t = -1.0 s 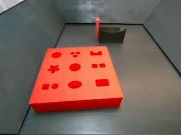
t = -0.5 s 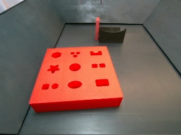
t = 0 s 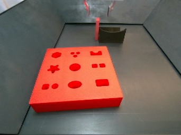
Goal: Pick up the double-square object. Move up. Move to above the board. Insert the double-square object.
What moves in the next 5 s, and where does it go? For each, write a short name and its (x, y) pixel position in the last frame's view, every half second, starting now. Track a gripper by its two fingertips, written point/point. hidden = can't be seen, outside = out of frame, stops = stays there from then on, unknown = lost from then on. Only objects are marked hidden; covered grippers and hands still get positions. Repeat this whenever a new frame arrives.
red double-square peg: (97, 29) (97, 29) (98, 28) (98, 26) (98, 19) (100, 11) (102, 4) (96, 2) (89, 1) (89, 1) (92, 4)
gripper: (108, 17)/(91, 17) (108, 26)/(91, 25) (103, 25)/(95, 24) (102, 25)/(95, 25) (103, 18)/(95, 18) (107, 6)/(98, 6) outside outside outside outside outside

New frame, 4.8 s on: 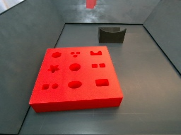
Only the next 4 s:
red double-square peg: (91, 2) (93, 7) (94, 11) (97, 16) (101, 25) (102, 37) (104, 49) (101, 53) (105, 60)
red board with shaped holes: (77, 77) (77, 77) (77, 77) (77, 77) (77, 77) (77, 77) (77, 77) (78, 78) (82, 80)
gripper: outside outside (101, 1)/outside (99, 7)/(93, 3) (106, 16)/(101, 12) (101, 36)/(97, 30) (107, 48)/(104, 41) (104, 54)/(101, 47) (107, 61)/(104, 55)

